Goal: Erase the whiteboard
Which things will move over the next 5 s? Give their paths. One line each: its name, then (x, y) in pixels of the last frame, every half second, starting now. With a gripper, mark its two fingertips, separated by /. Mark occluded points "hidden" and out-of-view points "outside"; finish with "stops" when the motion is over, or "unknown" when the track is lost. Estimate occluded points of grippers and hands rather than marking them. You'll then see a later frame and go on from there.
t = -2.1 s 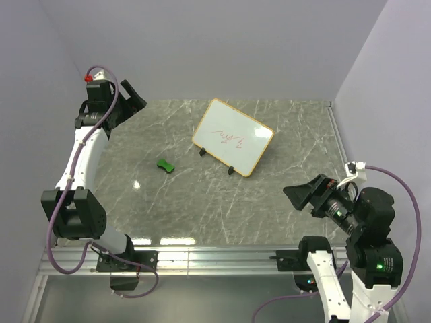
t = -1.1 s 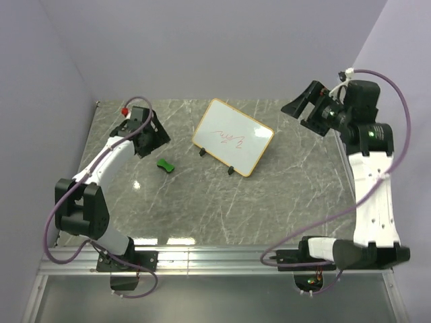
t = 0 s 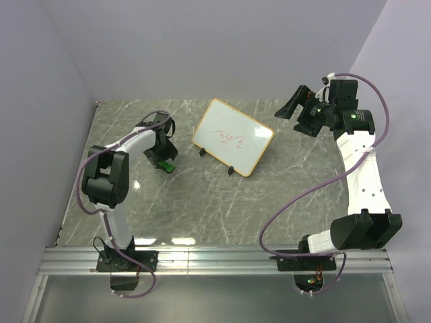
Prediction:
green eraser: (166, 166) (166, 166) (166, 168) (167, 169) (178, 162) (197, 152) (231, 144) (240, 138) (230, 136) (222, 139) (238, 146)
robot's left gripper: (161, 168)/(172, 160) (166, 166)/(168, 164) (166, 166)/(169, 165) (166, 172)/(169, 170) (177, 162)/(179, 161) (195, 151)/(197, 150) (229, 143)/(232, 143) (244, 139)/(246, 138) (220, 136)/(222, 135) (221, 141)/(224, 140) (240, 148)/(242, 148)
robot's right gripper: (276, 115)/(293, 127) (275, 120)/(293, 133) (271, 119)/(288, 130) (272, 133)/(285, 143) (268, 129)/(278, 138) (259, 132)/(264, 137) (256, 131)/(256, 131) (255, 132)/(255, 132) stops

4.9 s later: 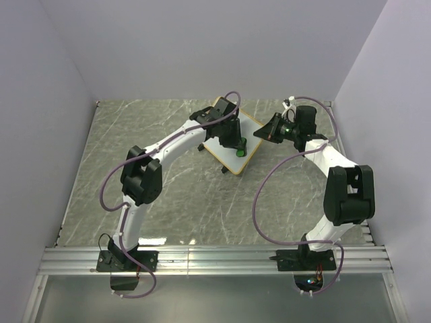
green eraser: (241, 147) (225, 141) (220, 140) (245, 131) (216, 128) (207, 132) (208, 135) (235, 140) (204, 148) (190, 162) (185, 163)
yellow-framed whiteboard: (230, 135) (230, 135) (230, 135) (230, 135) (229, 136) (229, 137) (229, 137) (229, 137) (236, 128) stops
robot's left gripper: (240, 148)/(243, 148) (224, 143)/(226, 142) (220, 142)/(222, 141) (244, 132)/(246, 132) (214, 130)/(216, 129) (204, 135)/(207, 134) (208, 135)/(210, 135) (233, 140)/(235, 139) (201, 146)/(203, 145) (187, 164)/(190, 163) (182, 165)/(185, 164)

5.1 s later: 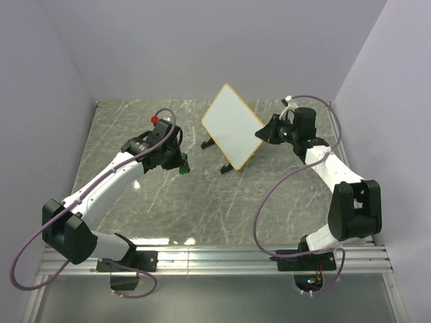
yellow-framed whiteboard: (234, 127) (230, 127) (235, 131) (237, 136) (236, 138) (245, 135) (250, 132) (248, 131) (248, 131) (250, 133) (256, 136)
robot's right gripper: (258, 135)/(259, 135) (253, 140)/(253, 140) (255, 146)/(255, 146) (254, 157)/(254, 156) (251, 157)/(251, 157) (255, 148)/(256, 147) (262, 141)/(263, 141) (261, 140)/(262, 140) (263, 138)/(264, 137) (262, 141)/(263, 140) (269, 144)/(274, 144)

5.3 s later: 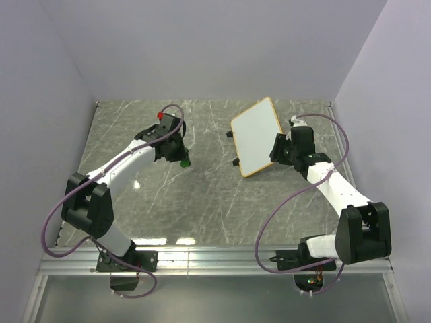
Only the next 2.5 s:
robot's left gripper: (183, 158)/(185, 157) (184, 156)/(186, 156) (182, 164)/(187, 163) (171, 154)/(192, 149) (163, 104)/(186, 94) (159, 82)/(183, 75)
robot's right gripper: (271, 155)/(282, 156) (271, 152)/(292, 156) (284, 139)/(308, 143) (287, 145)/(310, 150) (282, 158)/(303, 161) (283, 173)/(302, 174)

